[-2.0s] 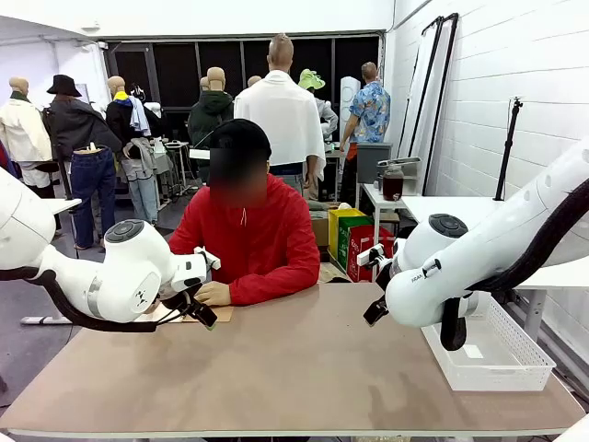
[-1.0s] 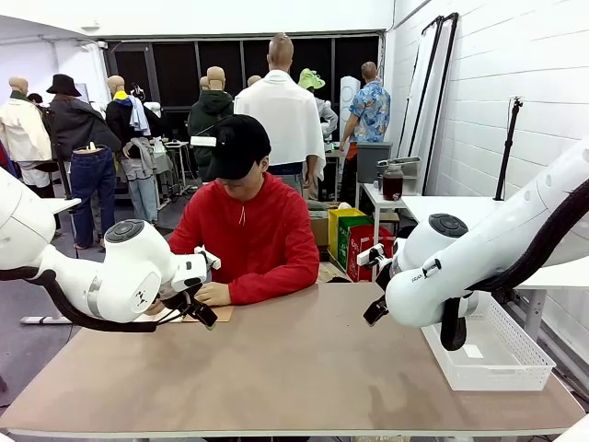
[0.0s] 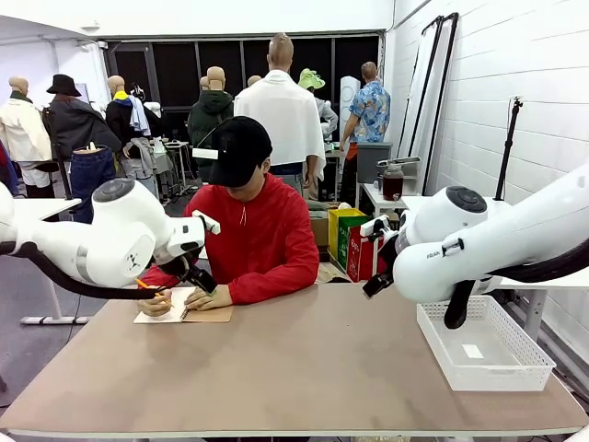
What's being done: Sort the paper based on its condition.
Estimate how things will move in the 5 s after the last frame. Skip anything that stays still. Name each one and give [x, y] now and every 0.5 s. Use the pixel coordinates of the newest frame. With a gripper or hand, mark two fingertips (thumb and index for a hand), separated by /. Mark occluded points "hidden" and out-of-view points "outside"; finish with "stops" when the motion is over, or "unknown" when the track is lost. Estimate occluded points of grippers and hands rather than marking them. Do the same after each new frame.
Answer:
hand on the left: [168, 300]/[169, 307] [169, 305]/[169, 311] [170, 309]/[168, 315] [173, 311]/[171, 316] [173, 311]/[172, 317] [171, 310]/[170, 316] [171, 308]/[169, 315] [167, 308]/[165, 315] [164, 309]/[161, 315] [162, 309]/[159, 315] [159, 310]/[156, 316]
hand on the right: [193, 293]/[185, 303] [191, 294]/[181, 308] [189, 296]/[178, 312] stops
robot's left gripper: [212, 294]/[185, 280] [205, 271]/[177, 259] [201, 267]/[172, 255] stops
robot's right gripper: [393, 278]/[368, 292] [395, 254]/[370, 268] [394, 244]/[370, 258] stops

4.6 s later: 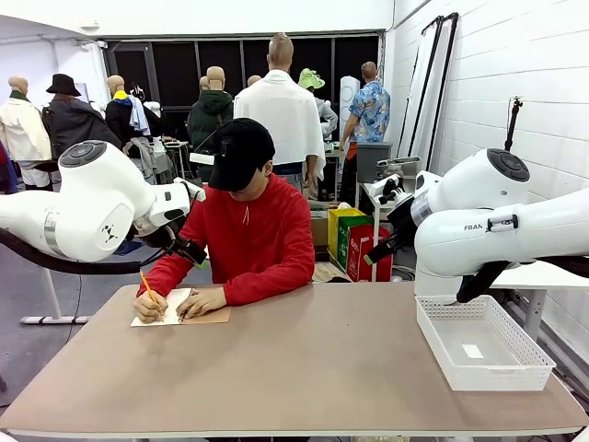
orange pencil: [151, 294] [149, 296] [148, 296] [144, 296] [142, 296] [141, 296] [140, 296] [137, 296] [134, 296] stops
hand on the left: [162, 309]/[159, 315] [158, 310]/[155, 316] [156, 309]/[153, 316] [153, 310]/[149, 316] [150, 310]/[147, 316] [149, 310]/[146, 316] [147, 309]/[144, 316] [144, 309]/[141, 316] [141, 310]/[137, 316] [138, 310]/[134, 316] [135, 310]/[131, 316]

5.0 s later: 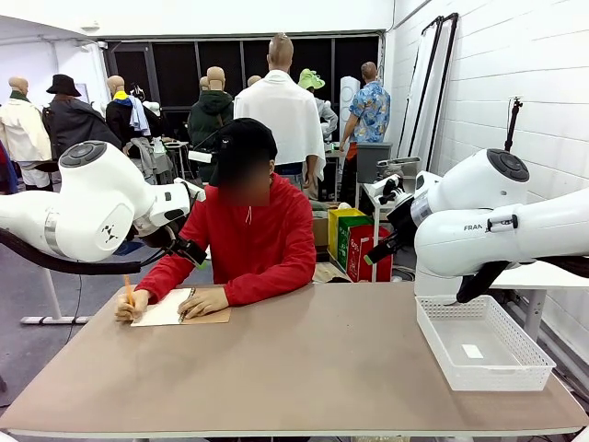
white sheet of paper: [162, 307] [162, 307] [162, 307] [162, 306] [162, 306] [161, 306] [168, 298] [170, 291] [167, 290] [174, 284] [181, 277]
orange pencil: [130, 296] [172, 285] [223, 298] [254, 306] stops
hand on the left: [135, 310]/[131, 316] [172, 286]/[164, 292] [153, 307]/[152, 313] [142, 315]/[150, 321] [144, 309]/[159, 318] [161, 312]/[166, 322] [178, 300]/[178, 309] [178, 292]/[179, 299] [159, 299]/[167, 301] [178, 289]/[181, 295] [195, 277]/[194, 286]
hand on the right: [189, 296]/[178, 312] [197, 272]/[195, 286] [231, 291]/[235, 297] [251, 302]/[259, 303] [228, 292]/[238, 296] [199, 294]/[196, 310] [196, 296]/[189, 314] stops

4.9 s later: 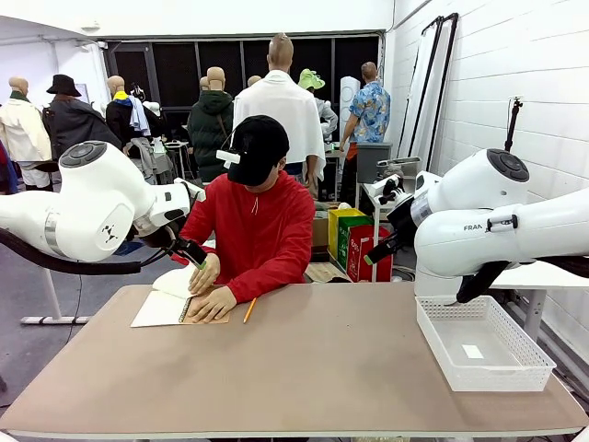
white sheet of paper: [179, 280] [189, 266] [204, 263] [221, 267] [231, 274] [238, 269] [241, 260] [246, 250] [279, 253] [294, 261] [303, 269]
hand on the left: [193, 281]/[191, 290] [201, 262]/[202, 272] [212, 254]/[213, 262] [224, 252]/[224, 257] [230, 261]/[226, 266] [230, 263]/[232, 270] [225, 255]/[229, 261] [216, 234]/[224, 252] [231, 267]/[230, 277] [234, 275]/[231, 283] [234, 275]/[230, 282]
hand on the right: [197, 296]/[189, 314] [197, 296]/[189, 315] [208, 286]/[203, 300] [227, 268]/[227, 274] [248, 278]/[245, 283] [253, 276]/[250, 281] [256, 268]/[253, 273] [269, 257]/[261, 264] [293, 255]/[284, 262] [302, 260]/[294, 268] [306, 265]/[300, 275]

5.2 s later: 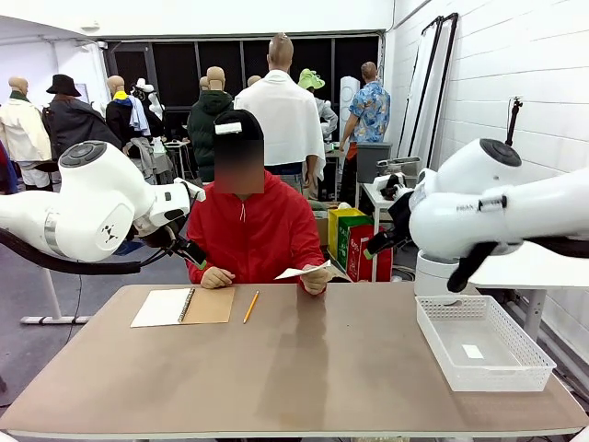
robot's right gripper: [396, 245]/[369, 253] [400, 255]/[369, 248] [400, 265]/[369, 255] [393, 272]/[363, 257] [370, 273]/[349, 247] [356, 278]/[342, 248] [350, 279]/[338, 249] [345, 281]/[333, 250] [336, 284]/[326, 256] [329, 277]/[325, 265] [328, 272]/[327, 271]

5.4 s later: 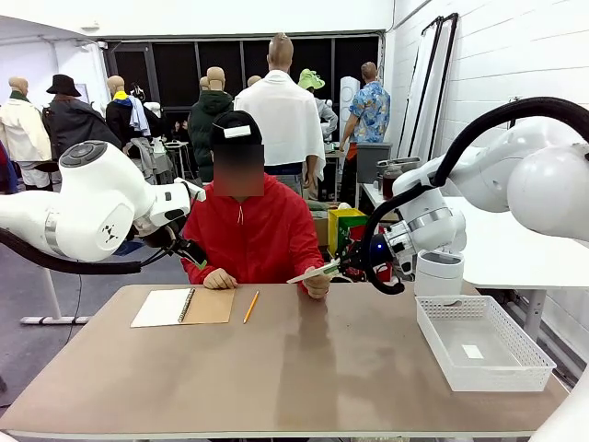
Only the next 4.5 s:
white sheet of paper: [314, 272] [330, 266] [382, 281] [396, 286] [406, 287] [422, 292] [438, 301] [451, 309] [458, 323] [464, 336]
orange pencil: [251, 307] [251, 307] [250, 307] [227, 273] [182, 283] [151, 294] [155, 293] stops
hand on the left: [237, 282]/[234, 286] [237, 282]/[234, 286] [241, 273]/[237, 278] [232, 274]/[225, 282] [190, 288]/[186, 295] [165, 306]/[161, 312] [169, 308]/[166, 314] [171, 309]/[169, 316] [168, 309]/[165, 316] [166, 309]/[163, 316]
hand on the right: [310, 268]/[305, 279] [289, 280]/[294, 304] [250, 298]/[258, 300] [236, 261]/[234, 268] [252, 212]/[241, 217] [252, 196]/[236, 201] [209, 253]/[199, 265] [183, 287]/[177, 303] stops
robot's right gripper: [327, 270]/[327, 269] [341, 259]/[341, 258] [386, 268]/[386, 267] [400, 274]/[400, 274] [403, 273]/[403, 273] [426, 280]/[425, 280] [443, 288]/[443, 288] [461, 299]/[460, 299] [467, 317]/[467, 316] [468, 329]/[467, 328]

